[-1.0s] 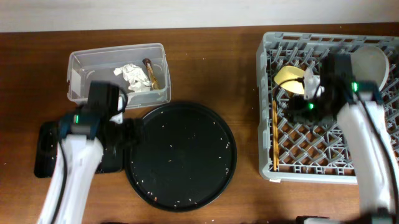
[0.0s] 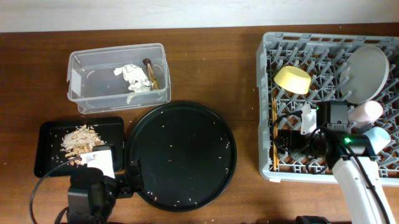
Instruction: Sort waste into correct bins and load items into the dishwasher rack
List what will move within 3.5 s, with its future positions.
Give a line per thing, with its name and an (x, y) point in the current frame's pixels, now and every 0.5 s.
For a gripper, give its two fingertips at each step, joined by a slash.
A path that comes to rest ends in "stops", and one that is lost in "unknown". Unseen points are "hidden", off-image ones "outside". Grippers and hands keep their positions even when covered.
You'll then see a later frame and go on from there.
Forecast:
robot's left gripper: (105, 164)/(139, 161) (105, 165)/(140, 161) (105, 165)/(140, 161) (105, 165)/(140, 161) (103, 169)/(138, 165) (108, 142)/(141, 142) stops
robot's right gripper: (275, 142)/(305, 144) (294, 140)/(332, 136) (277, 138)/(309, 135) stops

